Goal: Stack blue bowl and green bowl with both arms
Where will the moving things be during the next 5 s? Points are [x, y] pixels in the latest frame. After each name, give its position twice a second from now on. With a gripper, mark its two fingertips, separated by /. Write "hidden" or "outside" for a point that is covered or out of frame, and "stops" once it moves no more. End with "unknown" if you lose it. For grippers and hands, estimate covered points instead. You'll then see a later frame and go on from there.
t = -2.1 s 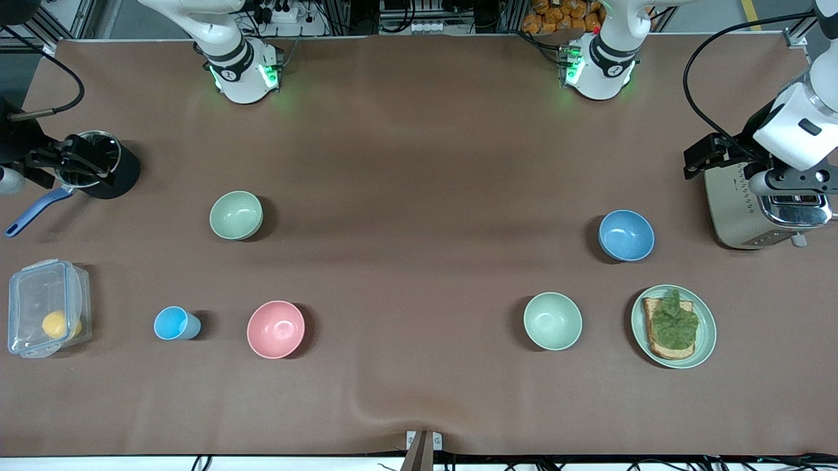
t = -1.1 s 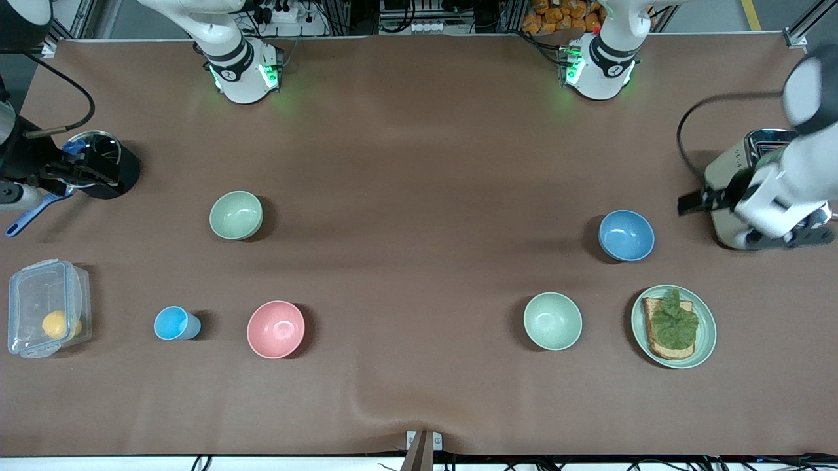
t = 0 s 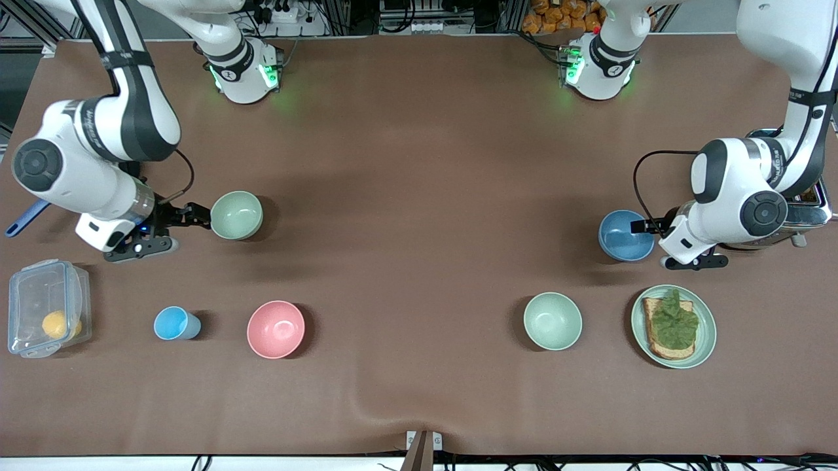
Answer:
green bowl: [236, 215] [236, 215] [236, 215] [238, 216] [249, 217] [283, 214] [336, 205] [381, 196] [415, 197] stops
blue bowl: [626, 235] [626, 235] [626, 235] [626, 235] [626, 235] [626, 238] [628, 242] [630, 245] [635, 248] [627, 248] [605, 243]
robot's left gripper: [637, 229]/[673, 227] [637, 236]/[669, 233] [643, 238]/[663, 236] [642, 239]/[662, 237] [645, 239]/[659, 238] [649, 239]/[654, 238] [650, 240]/[652, 240] [656, 244]/[658, 244] [661, 248]/[663, 247] [656, 249]/[658, 249] [631, 243]/[633, 243]
robot's right gripper: [169, 234]/[207, 225] [184, 229]/[216, 220] [194, 229]/[218, 221] [211, 224]/[216, 223] [226, 224]/[227, 223] [248, 222]/[250, 221] [322, 207]/[323, 207] [360, 195]/[361, 195] [388, 198]/[390, 198] [395, 201]/[397, 201] [381, 202]/[405, 205]

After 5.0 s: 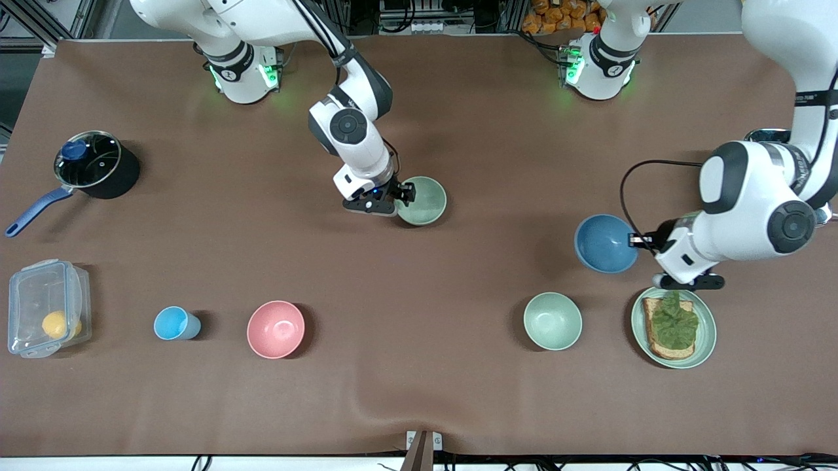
blue bowl: [606, 243] [560, 227] [535, 214] [510, 201] [495, 196] [482, 193] [469, 192] [456, 191] [439, 193] [426, 192] [421, 195]
robot's left gripper: [633, 244]/[635, 244] [586, 228]/[588, 228] [561, 213]/[563, 213] [536, 201]/[538, 201] [520, 197]/[522, 197] [506, 192]/[508, 192] [492, 193]/[494, 193] [481, 190]/[482, 190] [462, 191]/[464, 190] [451, 190]/[452, 190] [446, 194]/[448, 193]
robot's right gripper: [382, 202]/[405, 204] [366, 211]/[394, 224] [343, 217]/[364, 241] [374, 214]/[388, 241] [385, 217]/[396, 245] [393, 210]/[405, 236] stops

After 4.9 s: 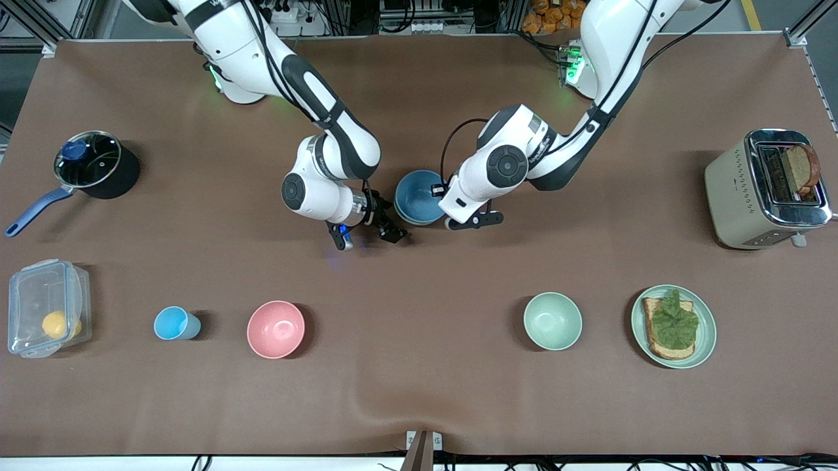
robot's left gripper: [447, 194]/[448, 193] [444, 192]/[446, 192] [444, 193]/[446, 193] [444, 194]/[446, 194] [441, 195]/[448, 193] [428, 200]/[458, 194] [433, 202]/[468, 193] [484, 204]/[522, 190] [569, 194]/[611, 177] [656, 166]/[702, 148] [690, 154]/[740, 139]
robot's right gripper: [390, 207]/[404, 233] [390, 207]/[404, 233] [389, 207]/[403, 233] [389, 207]/[403, 233] [389, 207]/[403, 232] [389, 206]/[404, 231] [389, 206]/[403, 231] [389, 206]/[403, 231] [368, 207]/[385, 233] [319, 198]/[341, 224] [257, 193]/[283, 220]

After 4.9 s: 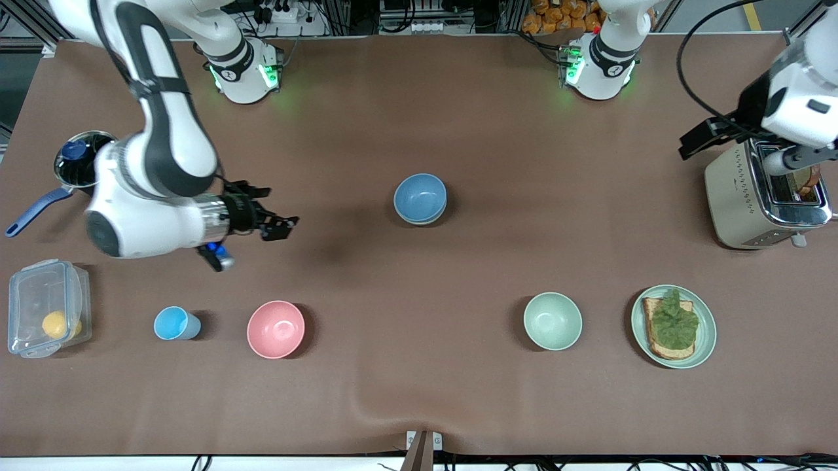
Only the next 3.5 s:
robot's left gripper: [684, 156]/[733, 140] [698, 150]/[750, 139] [701, 147]/[757, 143] [704, 149]/[761, 144] [702, 151]/[759, 146] stops
robot's right gripper: [268, 192]/[294, 219] [190, 199]/[217, 227] [113, 190]/[148, 207] [34, 173]/[79, 182] [49, 179]/[103, 180] [41, 172]/[96, 172] stops

